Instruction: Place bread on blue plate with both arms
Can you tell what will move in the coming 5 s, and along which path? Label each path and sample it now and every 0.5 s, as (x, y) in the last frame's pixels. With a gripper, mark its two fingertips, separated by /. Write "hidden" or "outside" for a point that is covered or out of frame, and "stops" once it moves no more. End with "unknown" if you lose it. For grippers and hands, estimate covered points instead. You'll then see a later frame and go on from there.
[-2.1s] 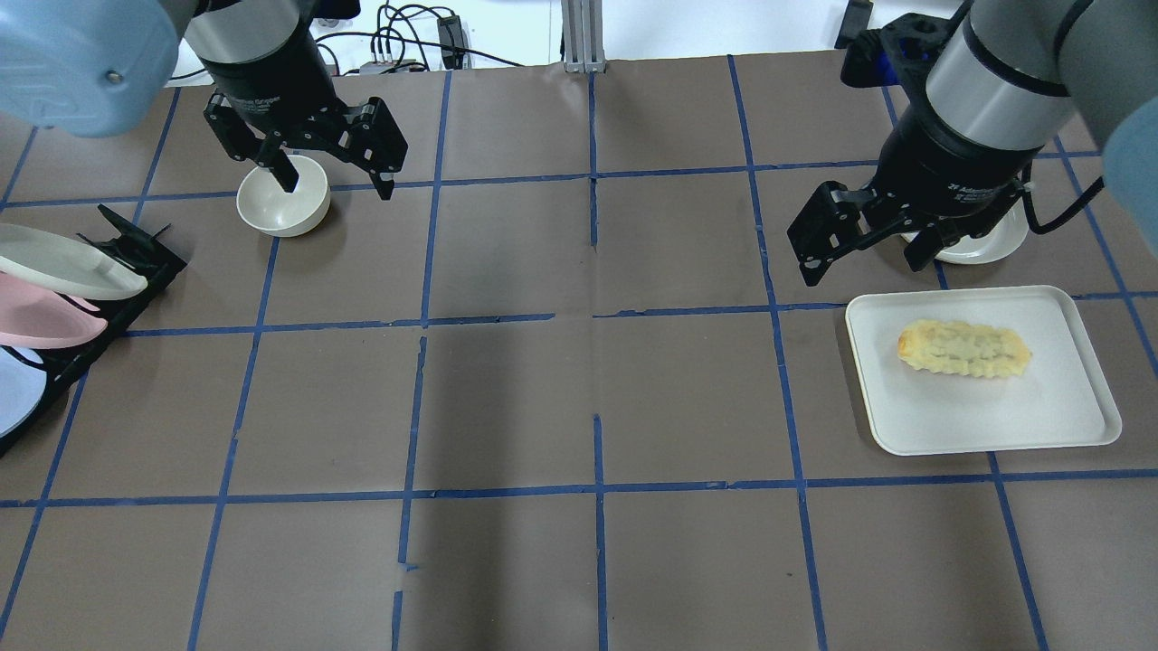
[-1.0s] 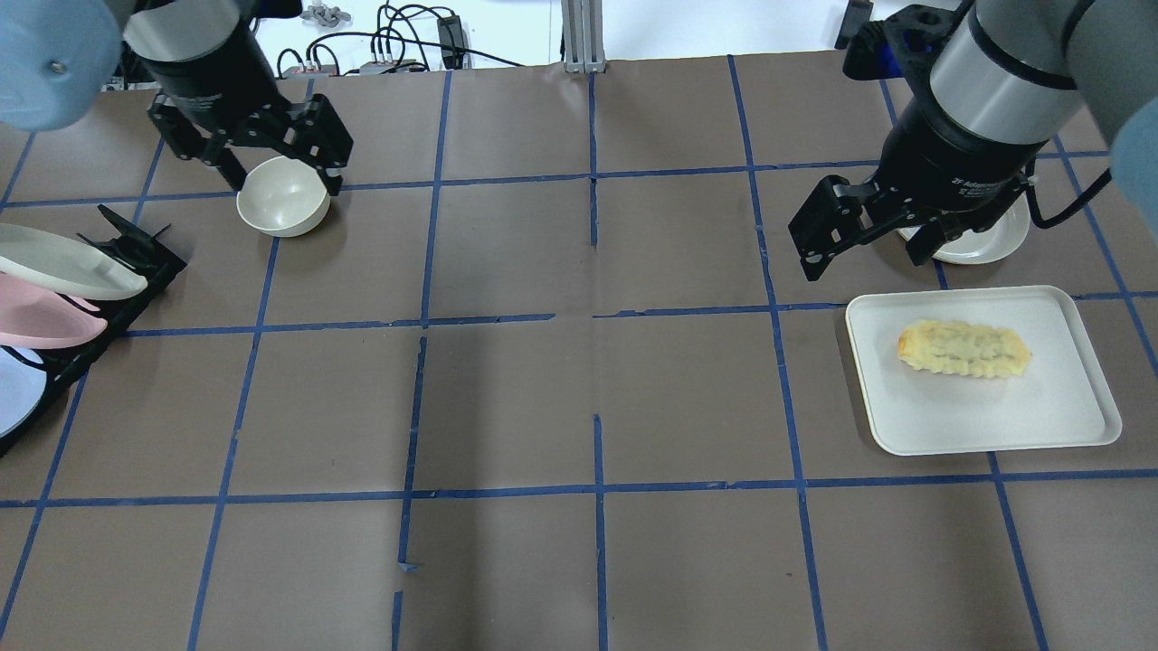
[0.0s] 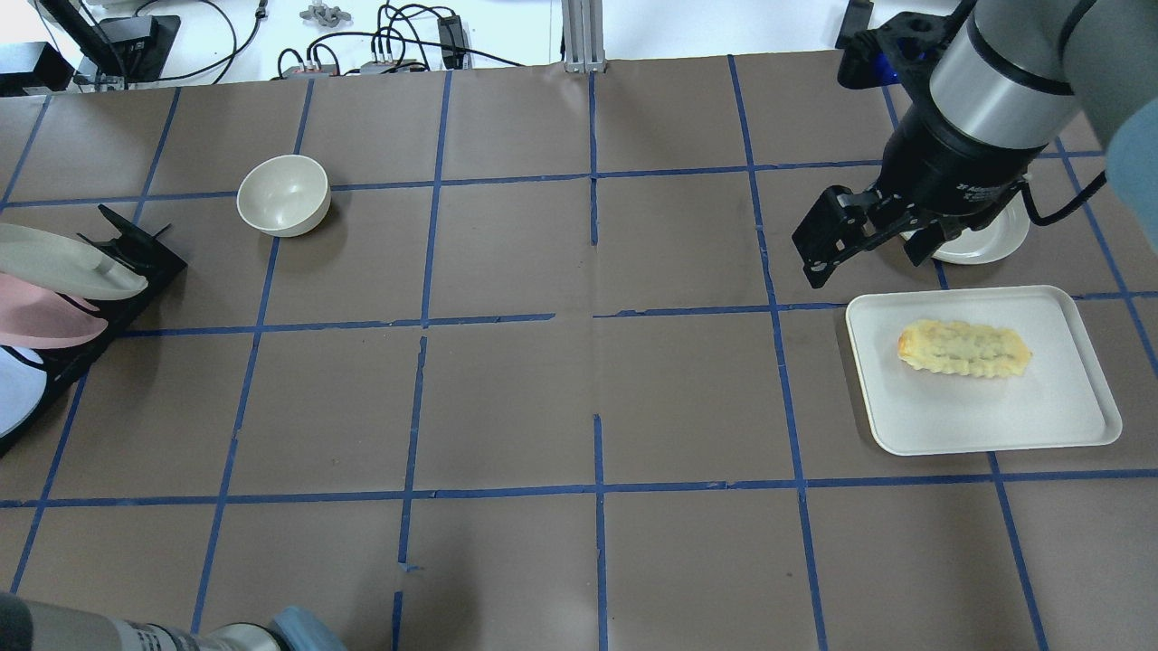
long yellow bread: (963, 349) (963, 349) (963, 349) (962, 350) (962, 352) (975, 343) (1017, 295) (952, 260) (885, 230) (871, 252) (861, 270)
robot's right gripper: (816, 277)/(909, 258) (924, 309)/(978, 260) (973, 355)/(995, 292) (970, 349)/(984, 287) (949, 365)/(962, 308) (968, 343)/(975, 324) (1010, 290)/(1013, 285) (942, 255)/(947, 251) (874, 217)/(882, 214) (853, 234)/(863, 232) (844, 253)/(858, 249)

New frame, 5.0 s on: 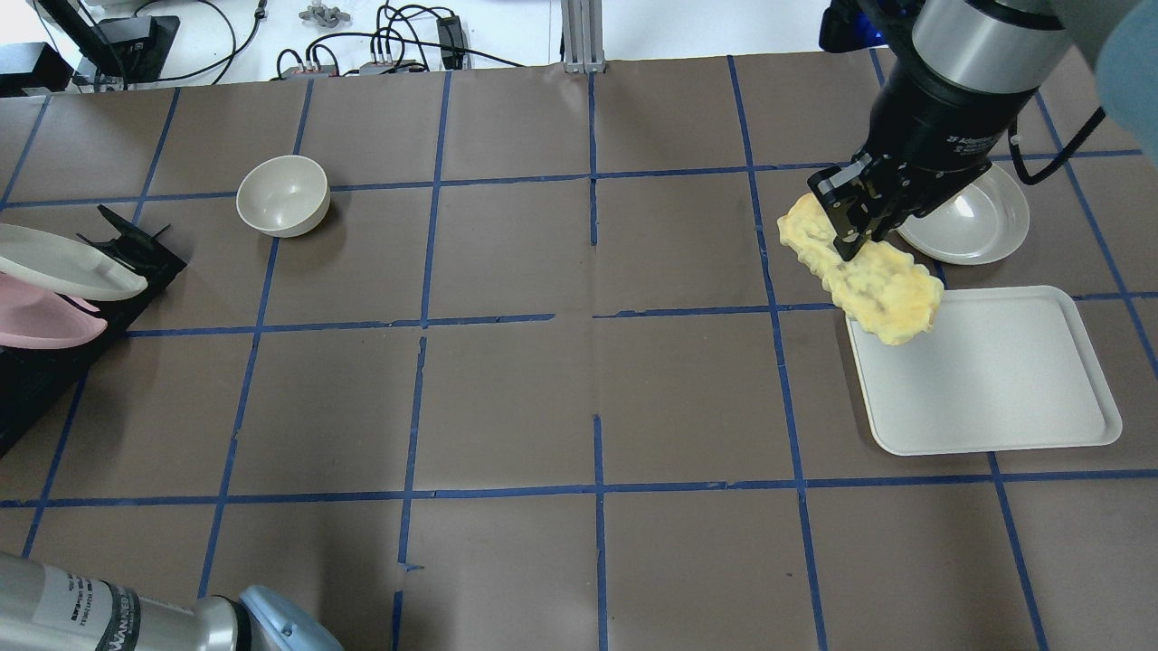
long yellow bread: (861, 269) (861, 273) (860, 273) (850, 272) (821, 268) (731, 267) (652, 267) (620, 272) (576, 298) (565, 306) (565, 306)
blue plate: hidden (33, 409) (191, 368) (386, 326) (526, 298) (583, 294) (585, 302) stops
robot's left gripper: outside outside (120, 344)/(121, 343) (335, 310)/(337, 309) (484, 289)/(486, 288) (523, 283)/(526, 282) (468, 262)/(519, 252) (338, 244)/(413, 243) (265, 221)/(353, 232) (267, 200)/(354, 214) (277, 199)/(365, 207)
robot's right gripper: (844, 251)/(859, 248) (845, 256)/(855, 253) (844, 258)/(855, 255) (840, 252)/(852, 248) (828, 246)/(840, 244) (714, 243)/(724, 241) (641, 242)/(652, 239) (605, 239)/(624, 233) (602, 242)/(654, 221) (722, 203)/(789, 168) (851, 223)/(936, 198)

